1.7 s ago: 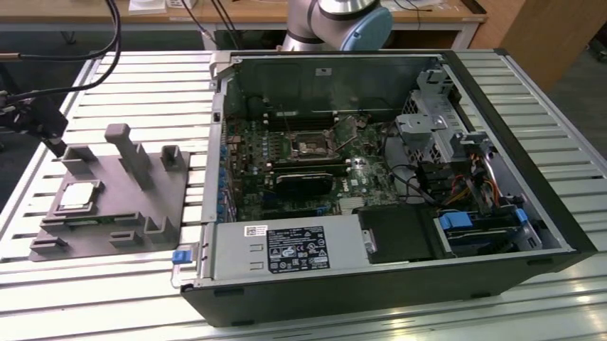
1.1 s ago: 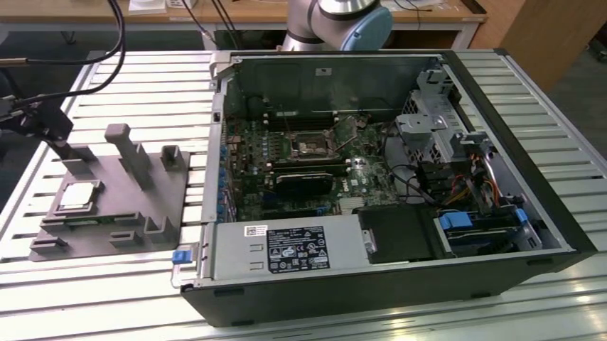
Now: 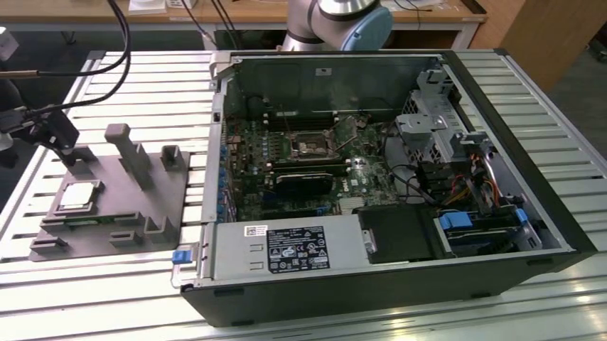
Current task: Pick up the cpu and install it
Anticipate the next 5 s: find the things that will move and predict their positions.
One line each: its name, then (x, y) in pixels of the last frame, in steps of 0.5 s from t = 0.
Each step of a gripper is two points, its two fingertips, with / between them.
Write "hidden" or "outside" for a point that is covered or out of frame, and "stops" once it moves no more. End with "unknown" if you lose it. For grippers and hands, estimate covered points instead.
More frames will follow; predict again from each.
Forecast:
gripper: (77, 173)/(22, 175) (78, 176)/(28, 178) (80, 178)/(30, 180) (83, 181)/(33, 183) (84, 185)/(41, 187) (87, 188)/(44, 190) (91, 191)/(49, 193) (94, 194)/(52, 196) (96, 196)/(55, 198) (98, 197)/(57, 200) (98, 200)/(59, 202)

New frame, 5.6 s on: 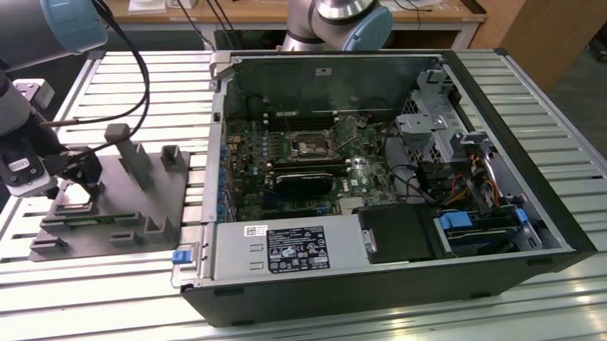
silver square CPU: (77, 194) (77, 194) (77, 194) (77, 194) (77, 194) (77, 194) (76, 193) (74, 191) (71, 188) (67, 185) (64, 182)
gripper: (99, 201)/(63, 204) (100, 201)/(64, 204) (100, 202)/(65, 205) (98, 203)/(67, 205) (97, 203)/(70, 206) (97, 203)/(70, 206) (97, 203)/(70, 205) (95, 201)/(68, 203) (92, 198)/(64, 200) (89, 194)/(60, 196) (88, 193)/(59, 195)

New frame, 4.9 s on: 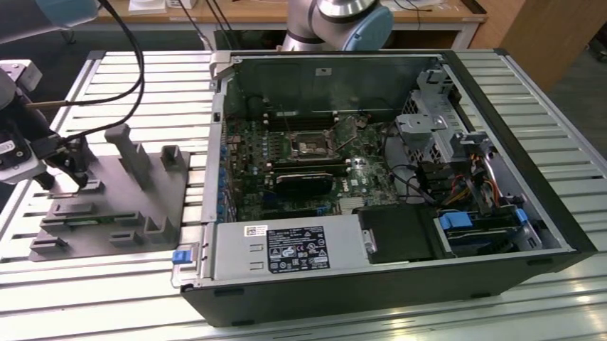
silver square CPU: (64, 182) (63, 181) (62, 179) (60, 178) (58, 176) (57, 174) stops
gripper: (88, 193)/(59, 195) (87, 191)/(58, 194) (86, 189)/(57, 192) (84, 187)/(55, 190) (83, 185)/(54, 188) (82, 184)/(52, 187) stops

